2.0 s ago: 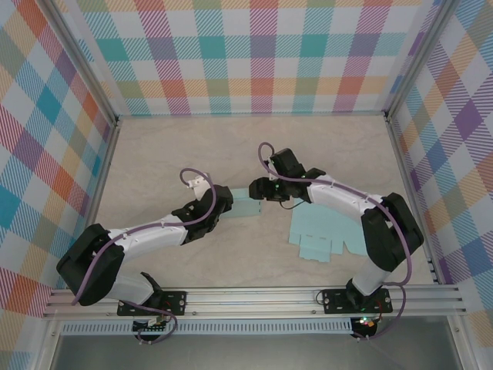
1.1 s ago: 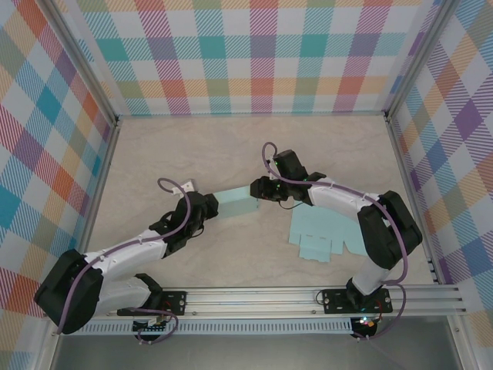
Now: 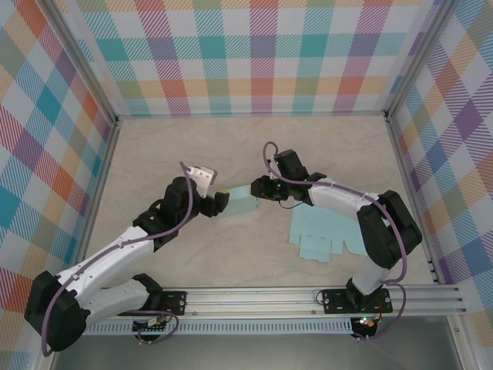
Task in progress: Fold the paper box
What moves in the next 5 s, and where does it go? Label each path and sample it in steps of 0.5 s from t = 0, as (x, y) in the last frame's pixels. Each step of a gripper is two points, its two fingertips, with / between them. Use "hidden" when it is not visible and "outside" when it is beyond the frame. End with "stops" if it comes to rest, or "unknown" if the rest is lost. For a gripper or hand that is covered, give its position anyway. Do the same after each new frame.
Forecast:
folded light blue paper box: (234, 201) (235, 201) (235, 201) (230, 191) (215, 171) (205, 163) (203, 165) stops
light blue paper box blank: (333, 220) (333, 220) (333, 220) (333, 220) (333, 220) (333, 220) (333, 220) (333, 220) (328, 216) (294, 214) (275, 223)
robot's left gripper: (204, 182)/(224, 191) (222, 186)/(233, 204) (222, 190)/(230, 205) (220, 188)/(225, 199) (203, 168)/(208, 177) (196, 161)/(201, 169) (192, 162)/(205, 182) (166, 160)/(198, 167) (161, 186)/(190, 179) (170, 195)/(196, 185) (191, 219)/(211, 207)
robot's right gripper: (252, 191)/(258, 192) (252, 191)/(258, 192) (252, 191)/(258, 192) (256, 196)/(267, 198) (285, 182)/(311, 186) (305, 189)/(332, 196) (322, 193)/(347, 206) (363, 204)/(383, 225) (353, 211)/(370, 230) (320, 201)/(334, 220) (299, 215)/(317, 233)

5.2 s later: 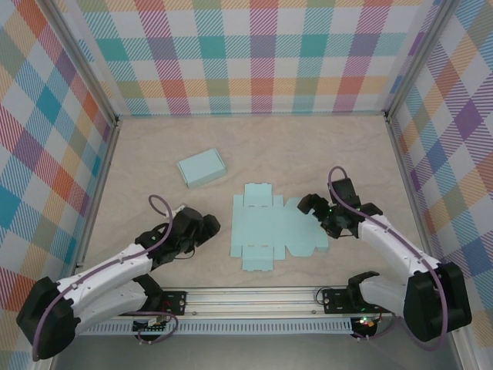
light blue paper box blank: (274, 227) (275, 227) (275, 227) (276, 227) (277, 227) (277, 227) (279, 225) (286, 220) (290, 219) (274, 214) (258, 209)
robot's left gripper: (197, 236)/(214, 224) (218, 250)/(232, 240) (224, 254)/(236, 247) (228, 254)/(241, 247) (233, 256)/(245, 249) (234, 258)/(243, 251) (233, 243)/(240, 238) (240, 237)/(244, 234) (243, 213)/(243, 213) (227, 187)/(227, 187) (224, 186)/(224, 186)
robot's right gripper: (302, 208)/(322, 225) (291, 205)/(315, 214) (290, 204)/(315, 211) (288, 205)/(313, 212) (287, 206)/(311, 211) (287, 206)/(311, 211) (284, 207)/(309, 213) (282, 208)/(306, 214) (284, 199)/(308, 203) (283, 186)/(306, 188) (283, 178)/(305, 178)

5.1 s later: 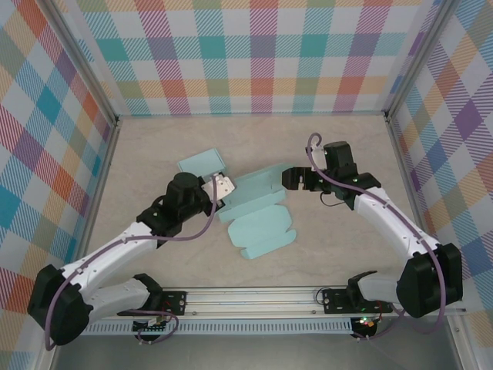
light blue paper box blank: (255, 208) (257, 211) (258, 214) (259, 214) (259, 213) (259, 212) (258, 213) (259, 213) (260, 214) (263, 211) (265, 211)
robot's left gripper: (225, 184)/(225, 184) (237, 181)/(237, 182) (237, 181)/(238, 181) (238, 179)/(238, 180) (238, 177)/(238, 178) (237, 178)/(237, 178) (235, 162)/(241, 174) (241, 171)/(243, 177) (246, 179)/(248, 184) (248, 182)/(249, 182) (251, 188)/(251, 188)
robot's right gripper: (284, 178)/(304, 177) (285, 181)/(303, 179) (279, 178)/(297, 173) (279, 181)/(296, 173) (279, 182)/(288, 177) (281, 176)/(281, 176) (280, 176)/(281, 176) (278, 179)/(279, 179) (280, 179)/(281, 178) (277, 182)/(283, 178) (270, 184)/(282, 182)

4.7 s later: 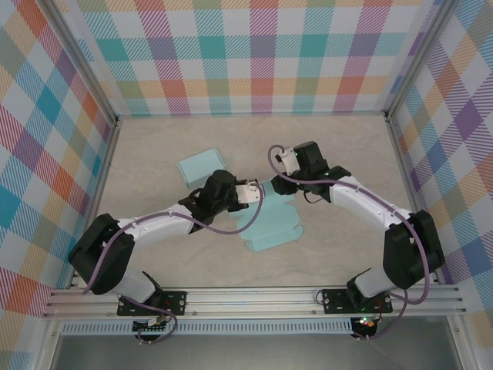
robot's right gripper: (274, 183)/(283, 179) (270, 187)/(282, 188) (291, 182)/(304, 186) (292, 199)/(304, 204) (288, 194)/(295, 198) (279, 192)/(286, 195) (278, 195)/(283, 199) (312, 181)/(317, 187) (313, 168)/(318, 172) (297, 175)/(302, 179) (290, 186)/(295, 189)

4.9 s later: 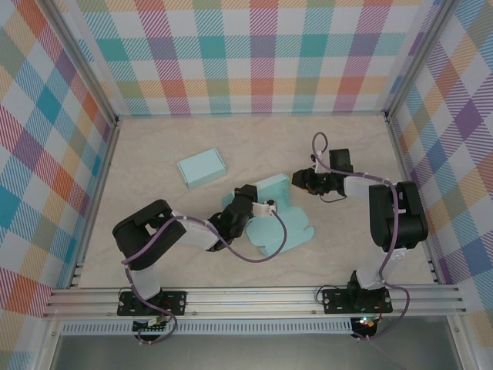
robot's left gripper: (253, 185)/(253, 186) (253, 185)/(253, 185) (256, 183)/(256, 184) (257, 184)/(257, 184) (257, 185)/(257, 185) (256, 183)/(256, 183) (251, 179)/(256, 188) (197, 174)/(228, 183) (178, 187)/(205, 182) (212, 185)/(238, 184) (225, 190)/(250, 190)
robot's right gripper: (290, 181)/(295, 184) (288, 194)/(295, 196) (286, 192)/(294, 193) (284, 193)/(292, 194) (281, 187)/(289, 186) (283, 183)/(285, 183) (285, 181)/(287, 180) (288, 183)/(289, 182) (292, 183)/(293, 183) stops

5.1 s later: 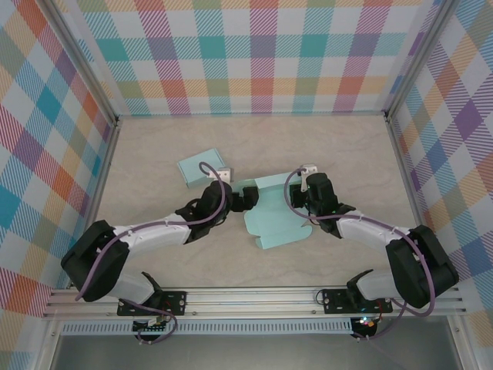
robot's left gripper: (229, 189)/(253, 189) (218, 189)/(244, 185) (201, 220)/(222, 212) (226, 217)/(245, 213) (245, 202)/(257, 200) (244, 194)/(253, 193) (242, 197)/(253, 196) (230, 207)/(243, 203) (247, 198)/(253, 197) (252, 199)/(258, 198) (232, 199)/(244, 200)

